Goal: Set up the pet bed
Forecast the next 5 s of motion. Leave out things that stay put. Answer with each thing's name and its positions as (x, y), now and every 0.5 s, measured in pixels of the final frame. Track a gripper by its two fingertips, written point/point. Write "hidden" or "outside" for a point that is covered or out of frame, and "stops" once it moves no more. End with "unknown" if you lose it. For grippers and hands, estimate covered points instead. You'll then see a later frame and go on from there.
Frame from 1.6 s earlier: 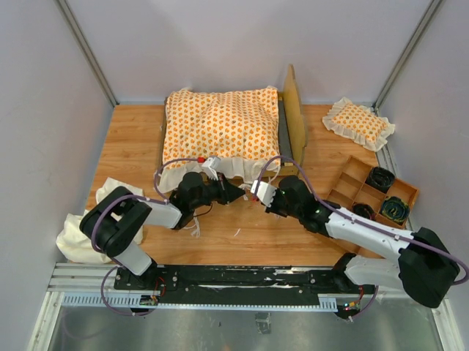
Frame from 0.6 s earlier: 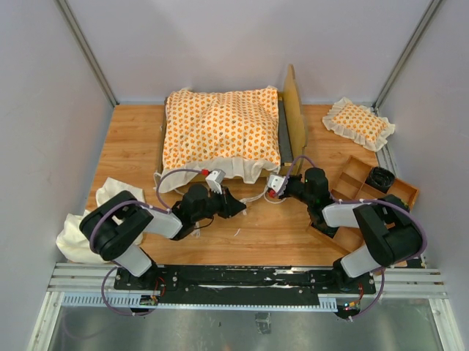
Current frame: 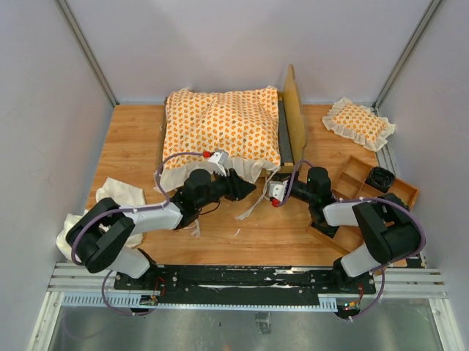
robot's left gripper: (250, 184)/(255, 186) (257, 177)/(263, 179) (261, 175)/(268, 175) (263, 171)/(270, 170) (264, 172)/(270, 171) (267, 172)/(267, 172) (271, 171)/(271, 171) (267, 171)/(267, 171) (265, 180)/(265, 179) (261, 182)/(262, 182) (260, 183)/(260, 183)
robot's right gripper: (270, 174)/(270, 174) (268, 177)/(268, 177) (268, 176)/(268, 175) (268, 176)/(268, 176) (268, 176)/(268, 176) (268, 177)/(268, 175) (273, 180)/(276, 174) (280, 181)/(284, 179) (270, 174)/(276, 174) (272, 164)/(276, 164) (269, 164)/(273, 164)

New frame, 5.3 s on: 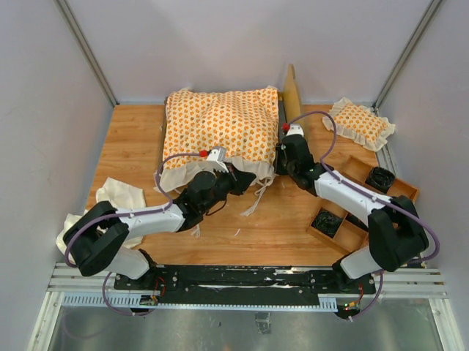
robot's left gripper: (255, 175)/(255, 175) (258, 160)/(258, 160) (255, 155)/(255, 155) (255, 155)/(255, 155) (247, 153)/(247, 153) (225, 170)/(225, 170) (196, 185)/(196, 185) (185, 188)/(185, 188) (197, 194)/(197, 194) (207, 189)/(219, 186) (173, 162)/(192, 156)
robot's right gripper: (274, 163)/(278, 163) (271, 191)/(280, 191) (258, 199)/(267, 199) (254, 195)/(255, 195) (289, 189)/(289, 189) (308, 178)/(308, 178) (311, 174)/(311, 174) (315, 172)/(315, 172) (316, 173)/(317, 173) (298, 193)/(307, 195) (275, 187)/(288, 189)

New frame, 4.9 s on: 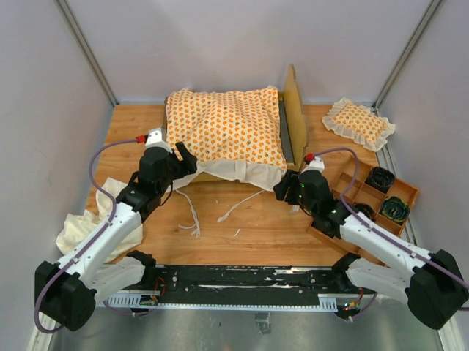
robot's left gripper: (176, 162)/(195, 157) (168, 165)/(183, 160) (176, 170)/(190, 167) (184, 170)/(198, 169) (185, 179)/(200, 177) (186, 179)/(196, 177) (177, 173)/(177, 173) (171, 176)/(171, 176) (168, 177)/(179, 173) (172, 173)/(185, 170) (175, 190)/(176, 189)
robot's right gripper: (276, 187)/(288, 189) (280, 181)/(280, 181) (299, 175)/(299, 175) (298, 171)/(306, 171) (252, 175)/(266, 173) (241, 176)/(246, 175) (256, 177)/(256, 177) (263, 176)/(263, 176) (263, 177)/(268, 176) (252, 173)/(260, 169) (255, 179)/(260, 176)

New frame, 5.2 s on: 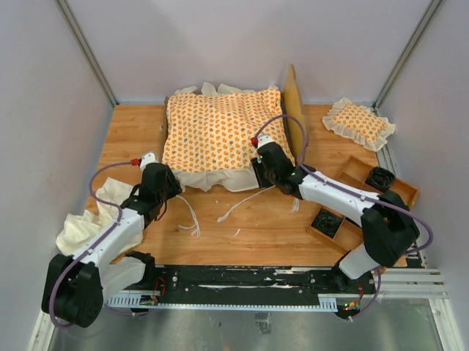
small orange-patterned ruffled pillow: (358, 124) (358, 124) (358, 124) (358, 123) (358, 123) (361, 121) (359, 106) (324, 99) (277, 119) (246, 146) (238, 165)
robot's left gripper: (168, 186)/(178, 182) (158, 155)/(182, 152) (175, 177)/(197, 182) (174, 175)/(196, 179) (206, 117)/(215, 115) (233, 130)/(238, 128) (233, 119)/(241, 115) (223, 124)/(234, 121) (217, 123)/(228, 125) (213, 137)/(223, 141) (224, 151)/(228, 153)
robot's right gripper: (258, 178)/(264, 175) (282, 134)/(303, 126) (345, 113)/(367, 111) (356, 119)/(374, 118) (357, 126)/(364, 125) (363, 124)/(363, 124) (375, 104)/(375, 104) (344, 92)/(344, 92) (277, 137)/(277, 136) (260, 149)/(260, 149) (249, 163)/(249, 163)

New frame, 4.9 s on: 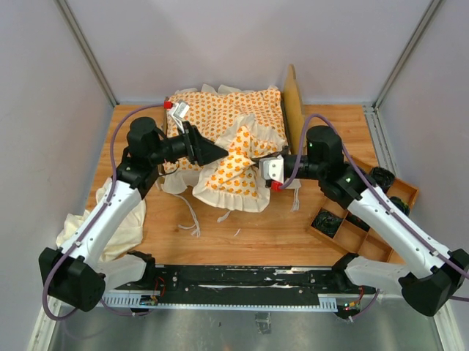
small orange-patterned ruffled pillow: (238, 165) (237, 162) (233, 158) (231, 157) (231, 154) (243, 132) (261, 121) (266, 125) (266, 123) stops
robot's left gripper: (222, 148)/(228, 152) (229, 150)/(229, 150) (225, 150)/(225, 150) (223, 151)/(223, 151) (219, 152)/(222, 152) (185, 138)/(206, 140) (167, 160)/(191, 163) (165, 166)/(190, 169) stops
robot's right gripper: (250, 162)/(250, 162) (251, 159)/(257, 145) (247, 152)/(261, 149) (234, 155)/(248, 156) (235, 158)/(236, 158) (248, 135)/(248, 135) (267, 112)/(268, 112) (265, 124)/(267, 124) (271, 117)/(271, 117) (266, 112)/(276, 109) (259, 136)/(265, 134)

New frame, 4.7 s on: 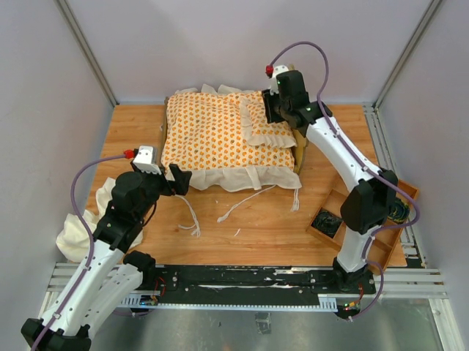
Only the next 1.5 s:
robot's left gripper: (165, 168)/(190, 171) (166, 168)/(191, 171) (162, 170)/(187, 168) (152, 153)/(177, 152)
robot's right gripper: (266, 115)/(275, 112) (258, 138)/(264, 136) (260, 133)/(274, 129) (281, 155)/(298, 148)

